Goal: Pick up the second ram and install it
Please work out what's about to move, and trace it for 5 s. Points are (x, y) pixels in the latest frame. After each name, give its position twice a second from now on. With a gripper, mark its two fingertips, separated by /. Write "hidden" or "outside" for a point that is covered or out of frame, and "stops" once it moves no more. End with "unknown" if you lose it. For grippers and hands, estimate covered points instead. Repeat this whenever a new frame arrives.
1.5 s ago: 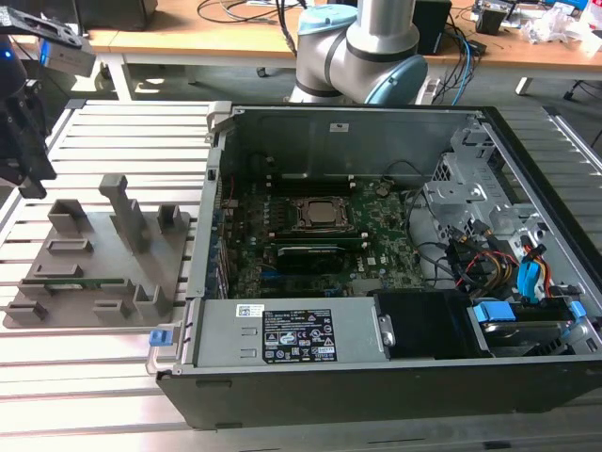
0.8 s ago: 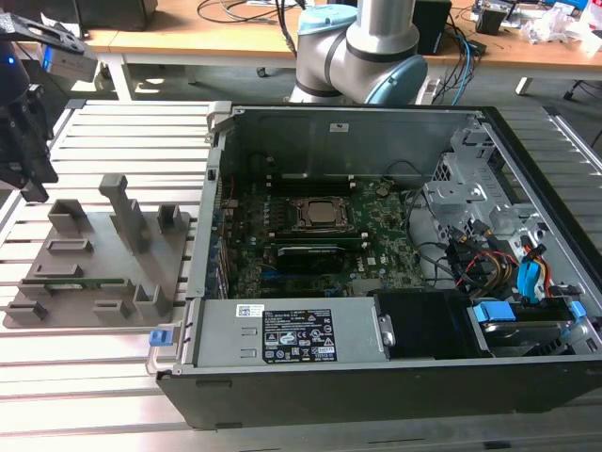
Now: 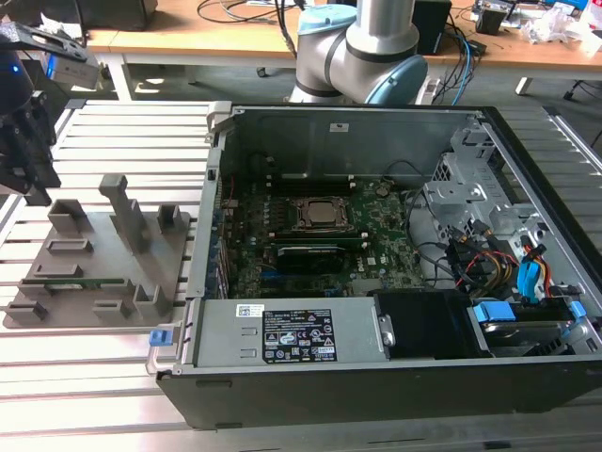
black robot gripper: (40, 203)/(52, 186) (43, 208)/(54, 189) (45, 212)/(56, 193) (48, 215)/(59, 196) (50, 218)/(61, 199) (52, 221)/(62, 202) (54, 224)/(64, 205) (56, 227)/(66, 209) (58, 229)/(68, 211) (60, 232)/(70, 213) (61, 236)/(70, 217)

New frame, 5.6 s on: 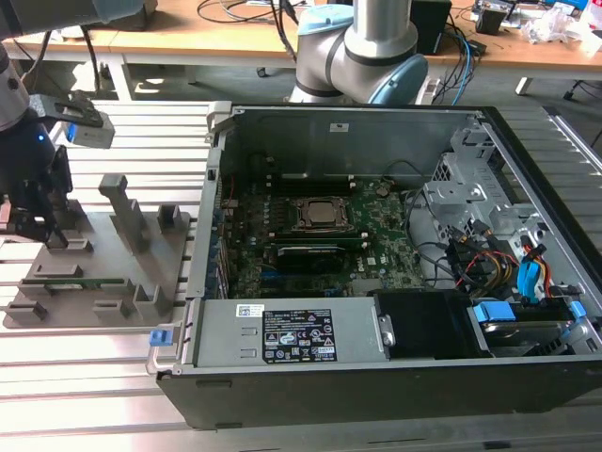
black robot gripper: (57, 247)/(68, 226) (57, 257)/(67, 237) (58, 267)/(68, 247) (61, 274)/(70, 254) (64, 279)/(72, 259) (66, 283)/(74, 265) (68, 287)/(76, 269) (69, 288)/(77, 269) (71, 289)/(79, 270) stops

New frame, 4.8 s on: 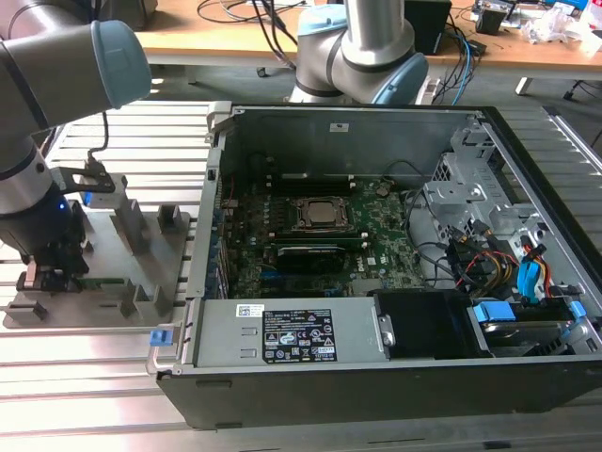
black robot gripper: (74, 290)/(81, 271) (76, 291)/(84, 273) (77, 292)/(85, 273) (76, 293)/(84, 274) (72, 293)/(80, 276) (75, 286)/(78, 278) (75, 283)/(77, 279) (75, 283)/(77, 279) (75, 283)/(77, 279) (74, 282)/(76, 278) (70, 277)/(72, 272)

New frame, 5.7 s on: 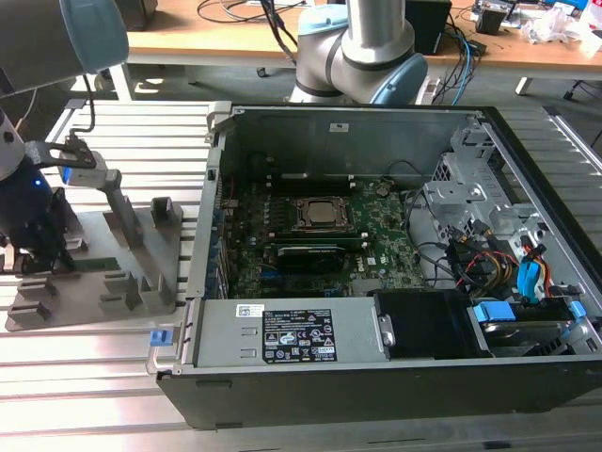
green RAM stick: (63, 267) (60, 263) (57, 258) (54, 252) (49, 245) (44, 238) (39, 231) (34, 226) (26, 216) (21, 206) (16, 195)
black robot gripper: (65, 269)/(67, 265) (62, 265)/(64, 261) (59, 260)/(61, 255) (55, 254)/(56, 250) (49, 248)/(51, 243) (44, 241)/(46, 236) (39, 234)/(40, 230) (34, 229)/(36, 224) (25, 218)/(27, 214) (19, 210)/(21, 205) (12, 200)/(14, 195)

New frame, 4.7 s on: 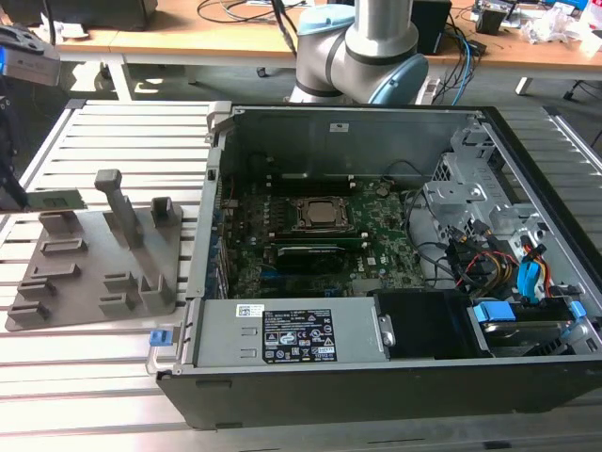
green RAM stick: (19, 202) (14, 190) (11, 179) (9, 167) (8, 157) (6, 138) (5, 124) (5, 115) (5, 112) (5, 109) (12, 108)
black robot gripper: (16, 206)/(18, 202) (9, 195)/(11, 190) (5, 188)/(7, 184) outside outside outside outside outside outside outside outside

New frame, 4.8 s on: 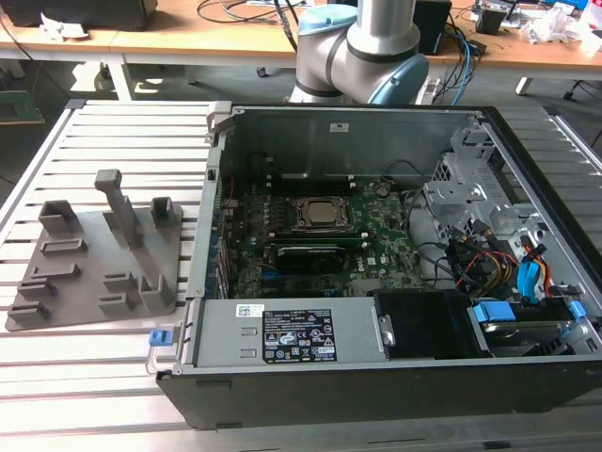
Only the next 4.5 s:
green RAM stick: (5, 107) (23, 109) (42, 111) (60, 113) (79, 115) (104, 116) (133, 116) (162, 116) (189, 117) (205, 117)
black robot gripper: outside outside outside outside (87, 121)/(88, 116) (103, 121)/(105, 116) (132, 121)/(133, 116) (160, 121)/(161, 116) (187, 122)/(188, 117) (204, 122)/(205, 117)

